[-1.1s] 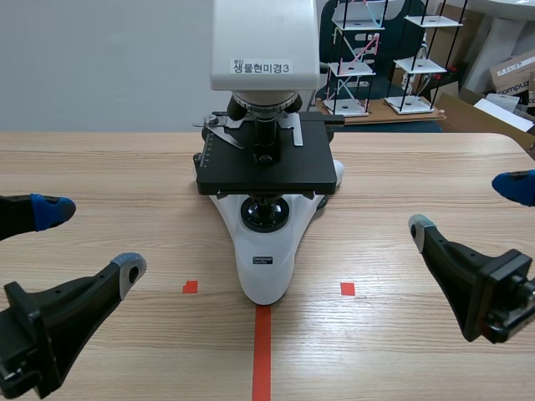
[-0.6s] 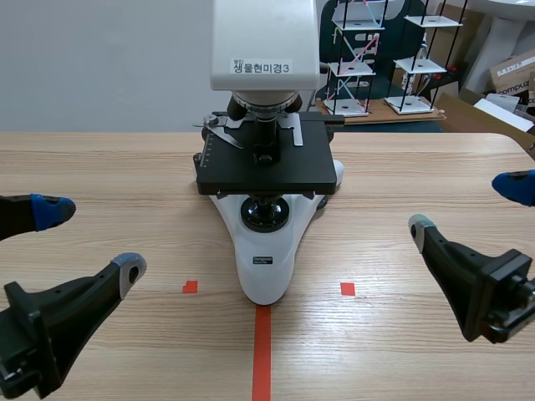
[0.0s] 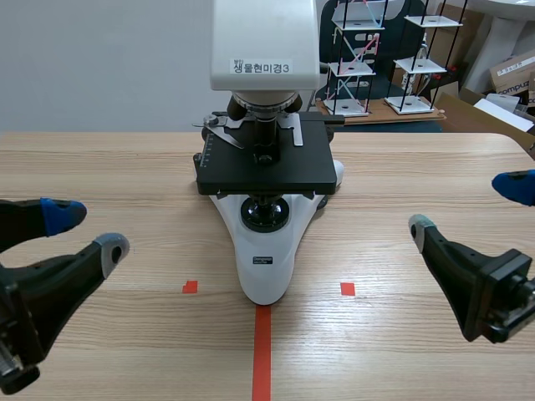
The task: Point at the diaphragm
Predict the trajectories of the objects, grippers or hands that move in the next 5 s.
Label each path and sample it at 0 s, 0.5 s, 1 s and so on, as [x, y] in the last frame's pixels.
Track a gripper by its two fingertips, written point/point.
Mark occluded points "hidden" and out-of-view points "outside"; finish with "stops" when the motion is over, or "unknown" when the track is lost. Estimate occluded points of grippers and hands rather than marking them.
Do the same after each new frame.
robot's left gripper: [88, 215]/[117, 237] [99, 215]/[99, 215] [104, 261]/[104, 261] [159, 281]/[159, 281] [174, 290]/[174, 290] [211, 270]/[211, 270] [224, 245]/[224, 245] [223, 229]/[223, 229] stops
robot's right gripper: [425, 221]/[503, 182] [424, 225]/[502, 186] [424, 231]/[501, 192] [424, 231]/[501, 192] [424, 231]/[502, 192] [424, 233]/[501, 194] [424, 238]/[500, 196] stops

